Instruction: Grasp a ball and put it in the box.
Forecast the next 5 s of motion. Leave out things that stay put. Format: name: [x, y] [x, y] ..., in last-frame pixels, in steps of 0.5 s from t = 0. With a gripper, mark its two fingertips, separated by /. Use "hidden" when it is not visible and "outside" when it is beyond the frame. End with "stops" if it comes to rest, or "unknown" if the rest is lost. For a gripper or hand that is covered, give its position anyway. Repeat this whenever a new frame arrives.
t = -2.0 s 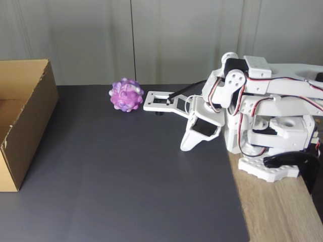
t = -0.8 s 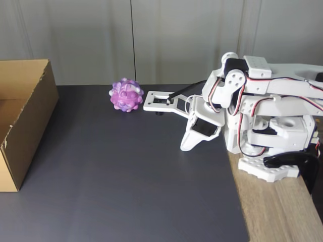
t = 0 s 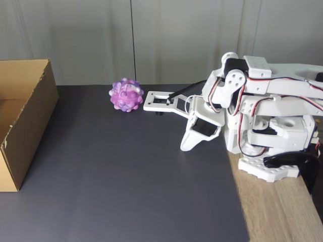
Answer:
gripper: [117, 86]/[117, 86] [117, 86]/[117, 86] [117, 86]/[117, 86] [121, 76]/[122, 76] [120, 66]/[120, 67] [118, 37]/[118, 37] outside outside outside/[99, 13] [85, 0]/[90, 30] [83, 7]/[87, 32]

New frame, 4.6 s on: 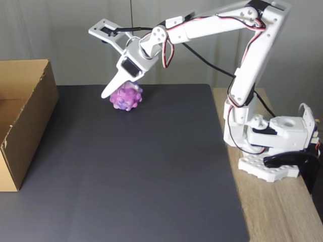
purple bumpy ball: [126, 94] [125, 95] [124, 95] [124, 96] [123, 93] [113, 72] [80, 33] [36, 36] [0, 39] hidden hidden
gripper: [84, 3]/[89, 31] [83, 7]/[86, 33] [84, 22]/[86, 44] [83, 26]/[83, 29] [81, 19]/[81, 21] outside outside outside outside outside outside

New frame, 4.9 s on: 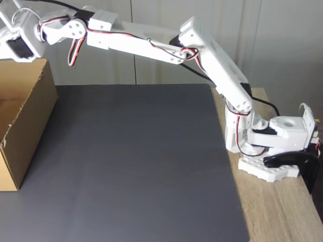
gripper: outside outside outside outside outside outside outside [120, 0]/[120, 0] [113, 31]/[113, 31] [112, 57]/[112, 58] [113, 70]/[113, 70]

